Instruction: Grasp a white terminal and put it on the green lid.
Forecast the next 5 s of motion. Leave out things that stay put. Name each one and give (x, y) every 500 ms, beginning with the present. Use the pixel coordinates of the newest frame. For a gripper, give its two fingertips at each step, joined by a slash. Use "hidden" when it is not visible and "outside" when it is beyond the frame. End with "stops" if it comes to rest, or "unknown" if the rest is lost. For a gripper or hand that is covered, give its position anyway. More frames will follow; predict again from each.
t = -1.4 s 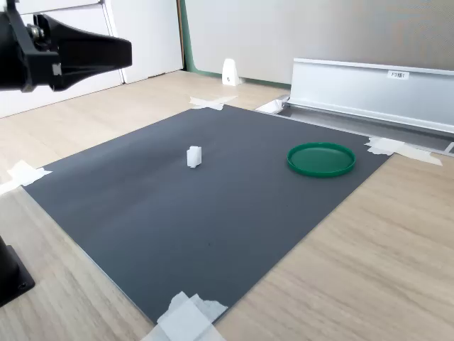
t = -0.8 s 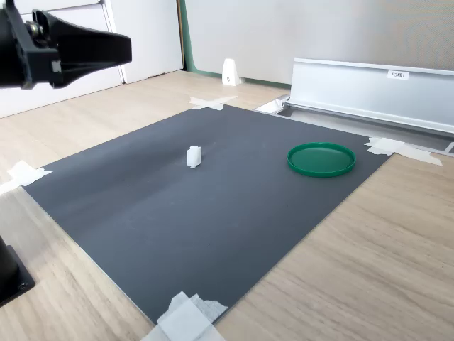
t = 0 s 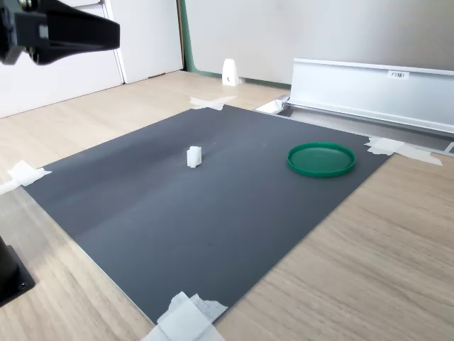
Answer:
white terminal block: (194, 157) (194, 157) (194, 157) (194, 157) (194, 157) (194, 157) (194, 157) (194, 157) (190, 154) (268, 124) (339, 137)
black robot gripper: (118, 34)/(119, 37) (140, 63)/(144, 63) (161, 91)/(168, 90) (168, 109)/(184, 111) (172, 125)/(198, 129) (176, 140)/(210, 147) (177, 150)/(209, 158) (182, 156)/(203, 162) (184, 154)/(196, 158) (262, 126)/(277, 128) (331, 139)/(347, 142)

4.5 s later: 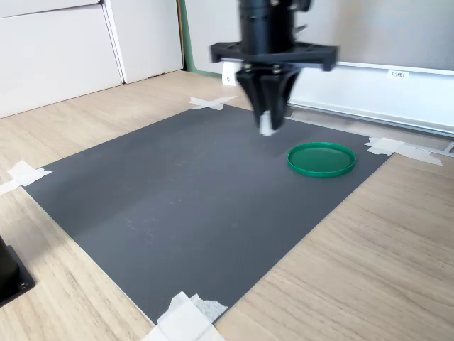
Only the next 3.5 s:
white terminal block: (268, 124) (339, 137) (340, 148) (343, 157) (347, 162) stops
black robot gripper: (262, 126)/(277, 128) (331, 139)/(347, 142) (319, 138)/(350, 146) (315, 107)/(340, 112) (315, 76)/(329, 77) outside (149, 26)/(151, 29) (118, 66)/(119, 70)

